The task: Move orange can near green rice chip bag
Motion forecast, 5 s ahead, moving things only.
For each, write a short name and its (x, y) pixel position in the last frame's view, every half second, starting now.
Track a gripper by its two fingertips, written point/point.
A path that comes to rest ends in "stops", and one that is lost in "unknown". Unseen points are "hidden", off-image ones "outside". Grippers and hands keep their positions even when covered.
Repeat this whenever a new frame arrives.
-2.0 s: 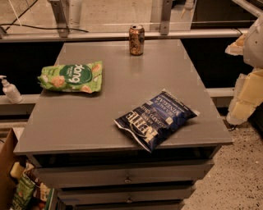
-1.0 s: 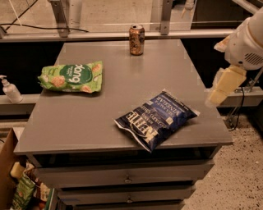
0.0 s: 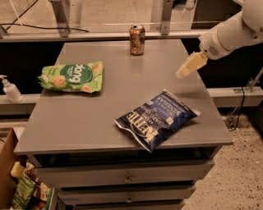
robot gripper: (178, 75)/(200, 39) (173, 71)/(196, 39) (168, 69)/(191, 39) (161, 66)/(184, 39) (150, 59)/(174, 37) (142, 56)/(165, 37) (136, 54)/(158, 36) (133, 49)/(150, 36) (129, 45)/(142, 36) (131, 42)/(138, 36) (133, 41)/(138, 35)

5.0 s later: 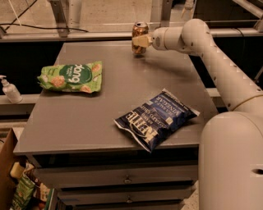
orange can: (140, 38) (139, 40) (129, 48) (116, 57) (104, 67) (103, 71) (103, 72) (103, 72) (104, 72) (110, 69) (114, 69)
robot gripper: (133, 41)/(138, 35) (132, 44)/(137, 37) (121, 53)/(126, 44) (108, 63)/(113, 53) (97, 74)/(102, 62) (97, 78)/(102, 65) (97, 80)/(102, 66) (97, 80)/(102, 66) (98, 82)/(102, 66) (98, 89)/(115, 62) (101, 90)/(124, 60)

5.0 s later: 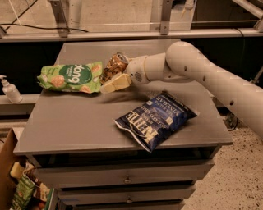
orange can: (114, 69) (126, 70) (139, 73) (144, 74) (144, 73) (144, 73) (144, 73) (145, 73) (143, 73) (142, 74) (141, 73)
robot gripper: (101, 90)/(124, 60) (112, 83)/(137, 54) (123, 78)/(148, 49) (130, 76)/(156, 48) (138, 77)/(163, 50) (143, 79)/(168, 52) (142, 82)/(166, 55) (137, 85)/(160, 57) (131, 88)/(154, 58) (125, 87)/(147, 58) (124, 87)/(147, 58)

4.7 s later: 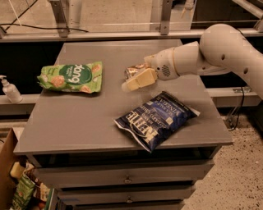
orange can: (141, 74) (141, 73) (141, 73) (145, 68) (153, 59) (158, 57) (158, 56) (158, 55) stops
robot gripper: (123, 87)/(145, 59) (125, 86)/(148, 58) (127, 85)/(150, 57) (133, 87)/(158, 59) (137, 87)/(162, 60) (133, 86)/(158, 59) (135, 85)/(160, 58) (140, 82)/(165, 56) (146, 75)/(172, 49) (150, 68)/(176, 43) (148, 66)/(172, 42)

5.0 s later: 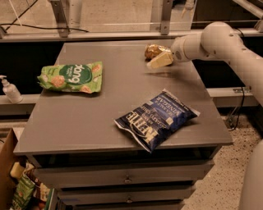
orange can: (159, 54) (155, 53) (151, 54) (147, 54) (134, 59) (120, 66) (113, 75) (110, 78) stops
robot gripper: (148, 66)/(172, 42) (150, 61)/(163, 47) (149, 59)/(157, 48) (146, 57)/(153, 47) (133, 61)/(140, 51) (120, 69)/(126, 58) (113, 77)/(119, 66) (110, 82)/(116, 70) (108, 84)/(115, 71) (108, 87)/(118, 69) (110, 93)/(127, 63)

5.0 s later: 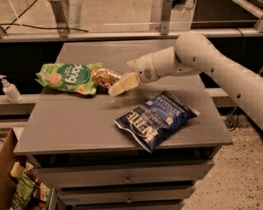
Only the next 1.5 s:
robot gripper: (110, 93)/(127, 63) (122, 88)/(141, 59) (134, 84)/(154, 56) (142, 81)/(163, 55)

